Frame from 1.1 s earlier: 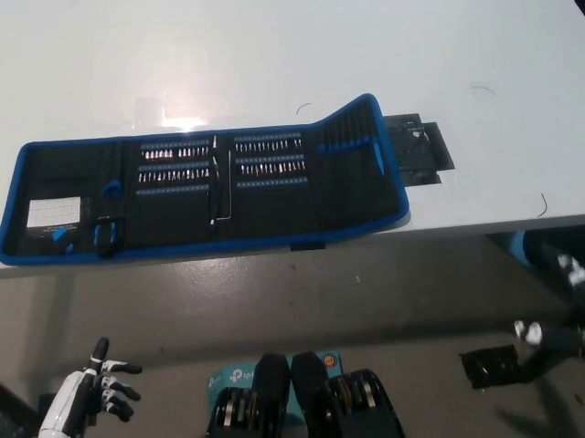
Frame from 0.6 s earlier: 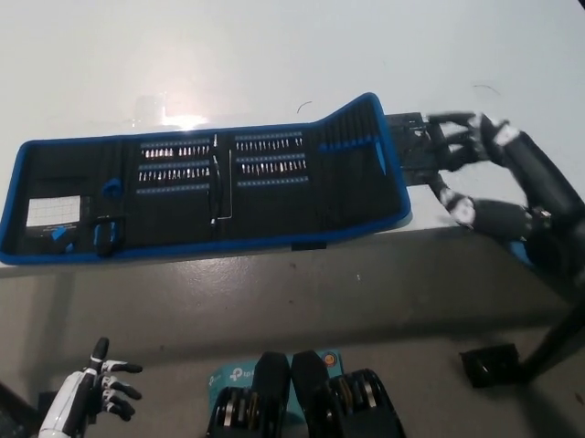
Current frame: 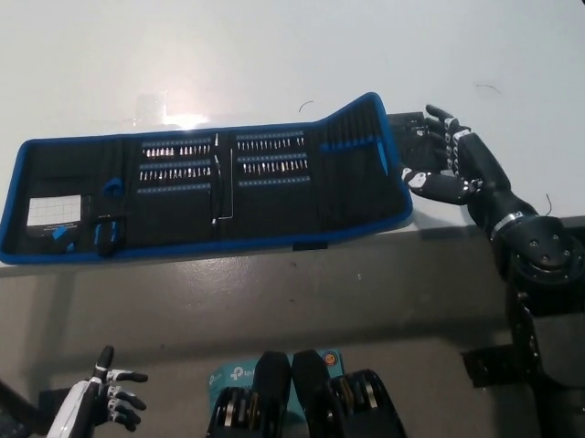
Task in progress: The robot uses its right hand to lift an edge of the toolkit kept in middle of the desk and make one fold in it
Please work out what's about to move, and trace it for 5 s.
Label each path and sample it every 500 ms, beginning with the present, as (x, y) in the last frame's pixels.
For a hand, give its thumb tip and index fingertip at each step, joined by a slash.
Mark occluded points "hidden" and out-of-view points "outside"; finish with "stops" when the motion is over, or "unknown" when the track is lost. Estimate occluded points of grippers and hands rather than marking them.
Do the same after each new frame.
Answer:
black and blue toolkit case: (207, 189) (207, 189) (207, 189) (200, 190) (186, 192) (167, 197) (141, 209) stops
left robot hand: (110, 348)/(146, 379) (110, 346)/(147, 378) (111, 344)/(149, 381) (114, 337)/(152, 371) (116, 334)/(155, 368) (121, 333)/(159, 367) (129, 328)/(167, 364) (131, 328)/(169, 365) (130, 333)/(167, 372) (127, 338)/(165, 376) (123, 348)/(162, 387)
right robot hand: (400, 169)/(427, 108) (399, 170)/(425, 122) (357, 187)/(392, 143) (362, 181)/(384, 151) (342, 178)/(360, 154) (301, 189)/(317, 160) (237, 234)/(230, 210) (239, 240)/(235, 215) (232, 255)/(244, 193) (237, 258)/(247, 195) (297, 200)/(302, 120)

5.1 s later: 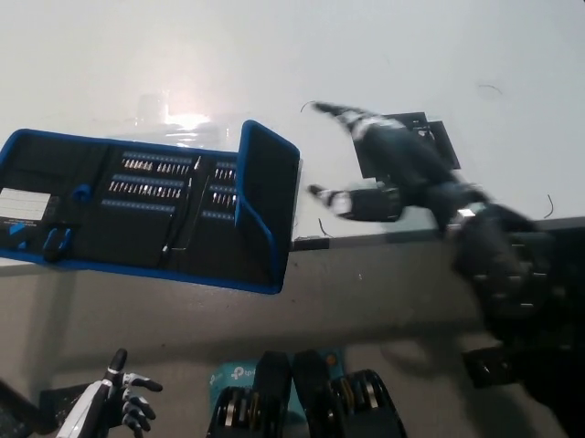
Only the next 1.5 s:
right robot hand: (309, 189)/(314, 105) (456, 230)/(468, 164) (531, 338)/(546, 285) (547, 387)/(558, 342)

